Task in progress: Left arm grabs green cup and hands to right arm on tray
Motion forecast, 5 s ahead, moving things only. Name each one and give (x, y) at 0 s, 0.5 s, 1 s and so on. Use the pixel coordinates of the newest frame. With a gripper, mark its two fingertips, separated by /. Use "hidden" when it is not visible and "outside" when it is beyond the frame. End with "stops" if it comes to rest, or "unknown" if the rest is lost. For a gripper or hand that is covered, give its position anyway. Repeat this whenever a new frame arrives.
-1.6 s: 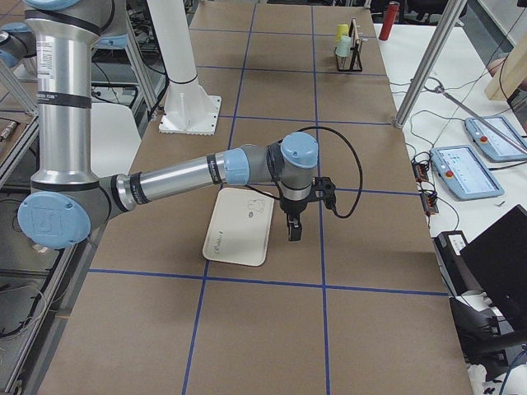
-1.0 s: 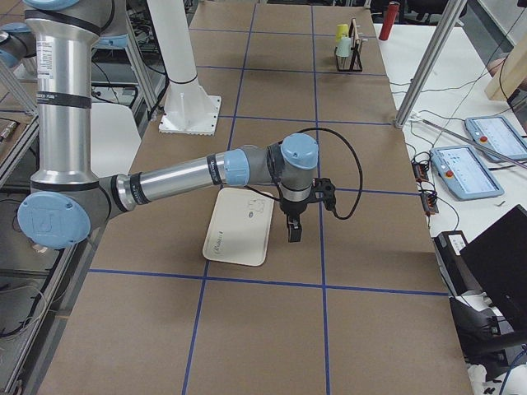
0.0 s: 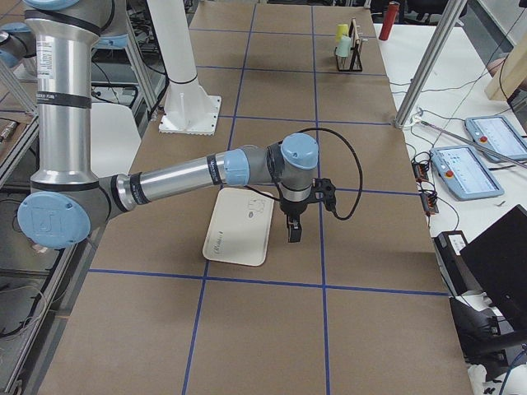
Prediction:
robot's left gripper: outside/(290, 4) outside/(298, 6) (311, 12)/(310, 18) (327, 28)/(327, 35) (331, 37)/(331, 45) (336, 40)/(336, 48) (338, 41)/(338, 49) (340, 41)/(340, 49) (341, 42)/(341, 49) (344, 39)/(343, 46) (347, 32)/(346, 39)

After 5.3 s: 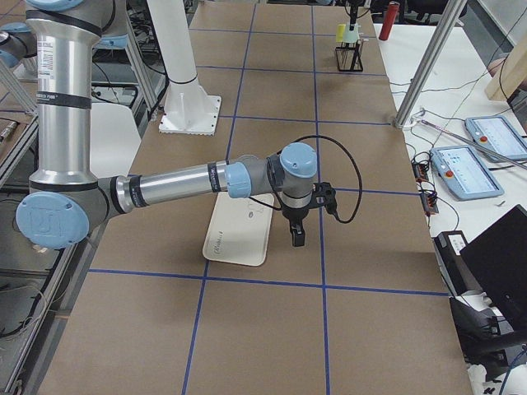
pale green cup: (351, 34) (345, 29) (338, 24) (323, 23) (317, 22) (314, 23) (308, 21) (299, 18) (293, 17) (290, 20) (287, 23)
robot's left gripper: (347, 27)/(347, 33) (343, 20)/(343, 26) (332, 18)/(334, 21) (317, 18)/(321, 18) (312, 21)/(316, 18) (309, 21)/(314, 16) (303, 23)/(308, 13) (293, 22)/(299, 8) (282, 23)/(290, 9) (275, 27)/(283, 12) (276, 28)/(285, 12)
robot's right gripper: (290, 219)/(296, 244) (291, 215)/(298, 240) (293, 197)/(300, 222) (304, 167)/(308, 193) (309, 135)/(310, 161) (310, 102)/(308, 128) (308, 78)/(304, 104) (305, 52)/(300, 77) (295, 37)/(290, 61) (289, 33)/(284, 56) (284, 33)/(279, 56)

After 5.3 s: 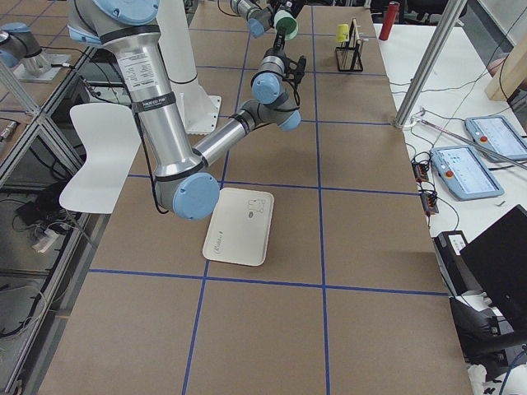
pale green cup: (285, 25) (284, 27) (282, 30) (282, 32) (282, 45) (283, 80) (285, 127) (287, 174) (278, 189) (268, 200) (258, 209)
robot's left gripper: (277, 30)/(286, 15) (274, 33)/(284, 18) (275, 36)/(284, 21) (275, 38)/(286, 17) (280, 37)/(290, 16) (291, 44)/(297, 27) (293, 48)/(300, 34) (294, 48)/(301, 34) stops
robot's right gripper: (283, 33)/(278, 55) (282, 33)/(278, 53) (280, 39)/(279, 43) (280, 40)/(279, 41) (283, 49)/(282, 50) (279, 95)/(279, 96) (280, 149)/(279, 150) (285, 189)/(284, 190) (280, 213)/(280, 214) (274, 212)/(274, 214) (256, 219)/(256, 220)

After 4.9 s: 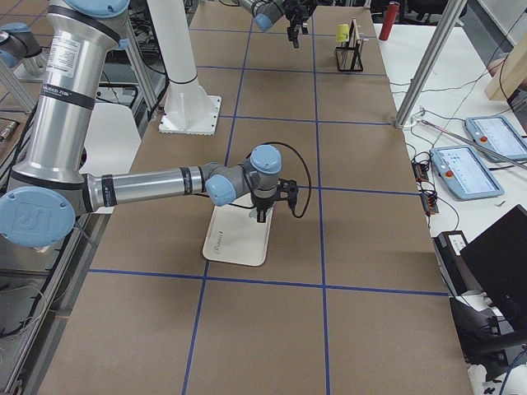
pale green cup: (259, 209) (252, 209) (246, 209) (246, 212) stops
robot's left gripper: (295, 50)/(302, 37) (294, 51)/(302, 39) (296, 53)/(303, 42) (296, 54)/(303, 43) (296, 53)/(303, 42) (301, 47)/(308, 37) (311, 34)/(314, 29) (312, 15)/(311, 19) (299, 6)/(295, 14) outside/(280, 6) outside/(277, 1)
robot's right gripper: (258, 218)/(258, 219) (249, 218)/(249, 220) (247, 218)/(247, 219) (247, 223)/(247, 226) (247, 216)/(248, 227) (256, 200)/(255, 224) (274, 198)/(273, 224) (286, 199)/(286, 225) (294, 203)/(295, 228) (300, 202)/(301, 227) (297, 207)/(298, 232)

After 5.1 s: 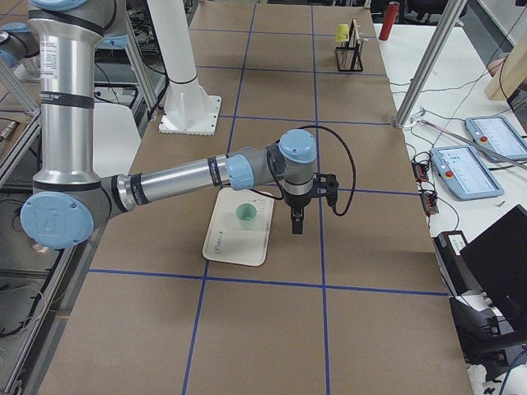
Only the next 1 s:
robot's right gripper: (297, 208)/(297, 233) (290, 215)/(290, 241) (281, 220)/(282, 247)

